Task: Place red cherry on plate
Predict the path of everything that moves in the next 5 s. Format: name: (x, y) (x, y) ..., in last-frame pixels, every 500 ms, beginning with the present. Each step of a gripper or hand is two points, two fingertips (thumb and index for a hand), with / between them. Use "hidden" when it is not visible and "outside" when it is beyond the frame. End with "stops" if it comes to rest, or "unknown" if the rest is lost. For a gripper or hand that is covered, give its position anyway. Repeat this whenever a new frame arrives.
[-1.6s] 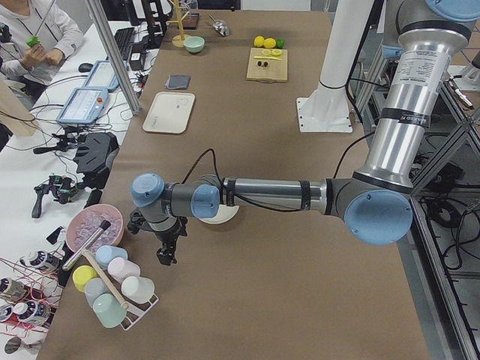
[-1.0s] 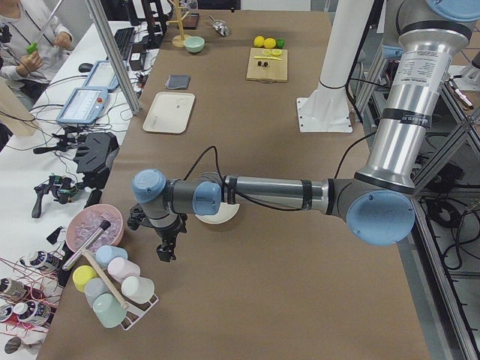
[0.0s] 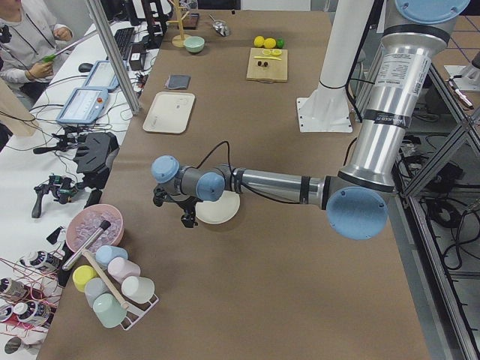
round cream plate: (217, 206) (217, 206) (217, 206) (215, 204) (213, 200) (210, 193) (196, 162) (203, 138) (218, 117) (225, 110) (228, 108)
hand on the right: (56, 32)/(61, 36) (69, 32)/(74, 35) (82, 32)/(87, 33) (85, 32)/(91, 33) stops
robot's left gripper: (195, 225)/(200, 204) (202, 232)/(206, 212) (204, 230)/(207, 214) (207, 229)/(209, 218) (209, 222)/(209, 221) (207, 217)/(207, 216) (196, 184)/(196, 184) (209, 147)/(209, 147) (225, 127)/(225, 127) (235, 118)/(235, 117) (236, 119)/(234, 116)

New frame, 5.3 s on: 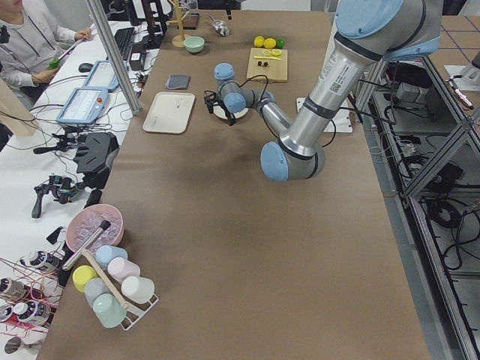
robot's left gripper: (230, 126)/(227, 118) (200, 160)/(200, 144) (184, 206)/(191, 186) (187, 259)/(196, 235) (190, 270)/(199, 245) (189, 266)/(198, 241) (190, 261)/(197, 236) stops
robot's right gripper: (228, 19)/(227, 13) (229, 20)/(227, 14) (229, 20)/(228, 14) (229, 20)/(228, 14) (229, 19)/(230, 13) (241, 30)/(243, 24) (250, 48)/(252, 41) (254, 60)/(256, 53) (255, 64)/(258, 58) (256, 66)/(258, 62) (254, 68)/(254, 66)

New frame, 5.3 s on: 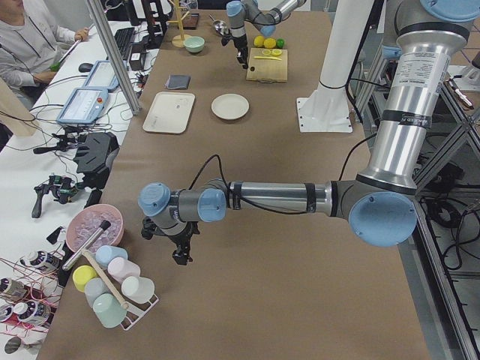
pair of dark red cherries: (249, 67) (229, 71) (229, 82) (232, 95) (235, 108) stops
robot's left gripper: (190, 261)/(197, 236) (190, 260)/(197, 235) (190, 259)/(197, 234) (190, 259)/(197, 234) (190, 259)/(197, 234) (190, 259)/(196, 234) (189, 258)/(196, 233) (188, 257)/(195, 232) (187, 262)/(195, 238) (182, 274)/(192, 248) (179, 277)/(189, 251)
robot's right gripper: (244, 68)/(245, 67) (221, 70)/(223, 68) (224, 91)/(226, 90) (228, 102)/(230, 99) (222, 91)/(229, 85) (219, 62)/(224, 55) (226, 40)/(228, 33) (233, 28)/(234, 21) (235, 19)/(235, 12) (233, 13)/(233, 5) (233, 11)/(233, 3)

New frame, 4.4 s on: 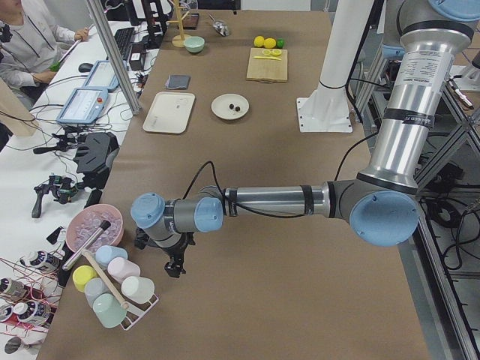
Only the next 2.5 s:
robot's left gripper: (183, 273)/(192, 247) (179, 277)/(189, 251) (174, 276)/(184, 250) stops

